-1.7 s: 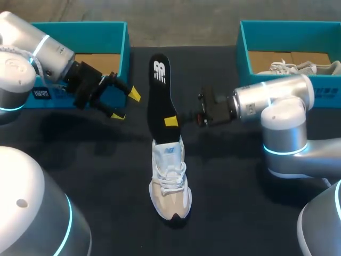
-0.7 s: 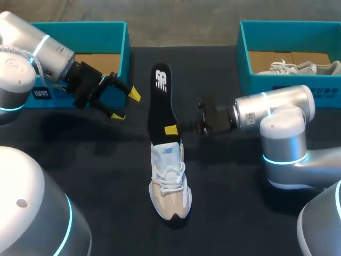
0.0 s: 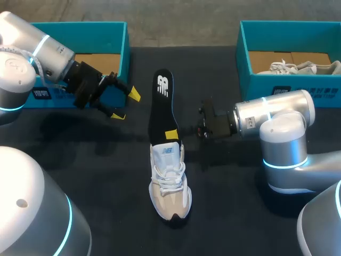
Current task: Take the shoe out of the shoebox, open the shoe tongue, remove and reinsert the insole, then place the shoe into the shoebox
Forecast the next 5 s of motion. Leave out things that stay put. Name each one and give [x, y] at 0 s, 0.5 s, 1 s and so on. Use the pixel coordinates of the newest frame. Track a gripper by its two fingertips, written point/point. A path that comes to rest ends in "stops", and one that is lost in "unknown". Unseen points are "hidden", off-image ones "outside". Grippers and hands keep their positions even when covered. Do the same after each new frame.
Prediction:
black insole: [164, 117] [165, 121] [166, 125] [165, 128] [164, 131] [163, 132] [162, 132] [162, 131] [161, 130] stops
robot's right gripper: [166, 136]/[166, 135] [167, 139]/[167, 139] [167, 142]/[167, 141] [166, 146]/[166, 146] [164, 150]/[164, 150] [164, 150]/[164, 150] [163, 150]/[163, 149] [163, 148]/[163, 147] [163, 147]/[163, 144] [163, 146]/[164, 143] [163, 144]/[164, 141]

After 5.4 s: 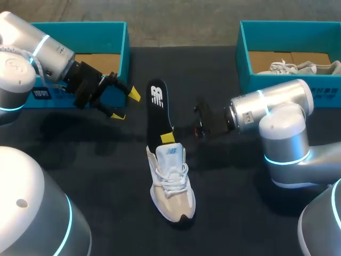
black insole: [161, 127] [161, 128] [162, 130] [163, 136] [164, 143] [164, 147] [165, 147] [165, 147] [165, 151] [166, 158] [167, 163]
robot's right gripper: [162, 140]/[163, 136] [160, 132]/[161, 129] [161, 130]/[161, 129] [162, 136]/[162, 136] [162, 145]/[162, 145] [162, 148]/[162, 148] [159, 144]/[160, 143] [158, 136]/[159, 134] [159, 134]/[159, 133] [160, 146]/[160, 146] [159, 151]/[160, 150]

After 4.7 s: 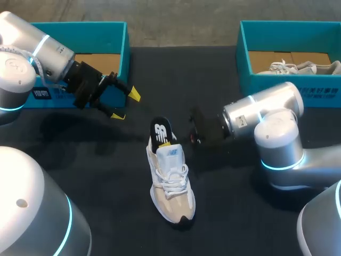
black insole: [167, 163] [167, 163] [167, 163] [168, 169] [169, 171] [169, 173] [170, 173] stops
robot's right gripper: [160, 150]/[160, 150] [158, 148]/[159, 146] [156, 136]/[157, 135] [157, 142]/[158, 142] [157, 148]/[157, 147] [156, 136]/[157, 135] [158, 142]/[158, 142] [154, 143]/[155, 142] [150, 136]/[154, 130] [149, 132]/[154, 127] [150, 132]/[154, 131]

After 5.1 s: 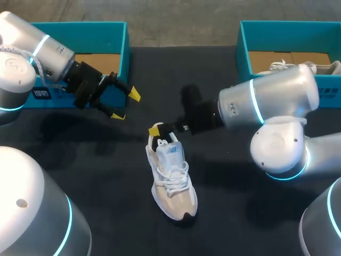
robot's left gripper: [138, 99]/[125, 116] [138, 99]/[124, 116] [133, 90]/[118, 105] [121, 92]/[103, 108] [114, 91]/[95, 108] [110, 88]/[92, 106] [108, 85]/[90, 104] stops
robot's right gripper: [150, 133]/[152, 133] [148, 133]/[148, 133] [151, 132]/[151, 132] [151, 133]/[151, 133] [151, 132]/[151, 132] [156, 133]/[156, 133] [158, 136]/[158, 136] [162, 138]/[162, 138] [165, 140]/[165, 140] [163, 144]/[163, 144] [163, 137]/[163, 137]

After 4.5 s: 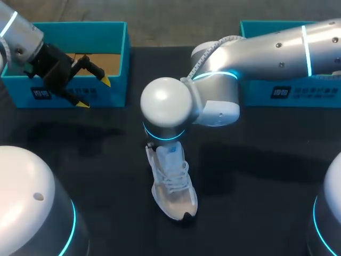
robot's right gripper: [163, 144]/[163, 144] [163, 137]/[163, 137] [165, 144]/[165, 144] [161, 146]/[161, 146] [160, 143]/[160, 143] [166, 149]/[166, 148] [160, 155]/[170, 151] [153, 156]/[178, 148] [153, 162]/[181, 154] [151, 164]/[179, 157] [161, 153]/[169, 151]

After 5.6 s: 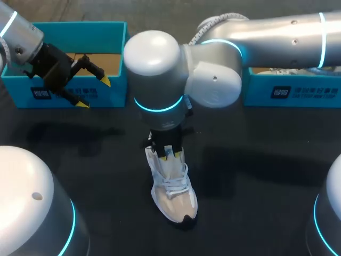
robot's right gripper: [166, 158]/[173, 155] [165, 156]/[172, 153] [165, 141]/[182, 126] [163, 136]/[174, 109] [170, 135]/[174, 108] [165, 135]/[163, 109] [164, 139]/[158, 114] [164, 140]/[156, 117] [162, 143]/[155, 121] [162, 142]/[158, 131] [161, 139]/[160, 135]

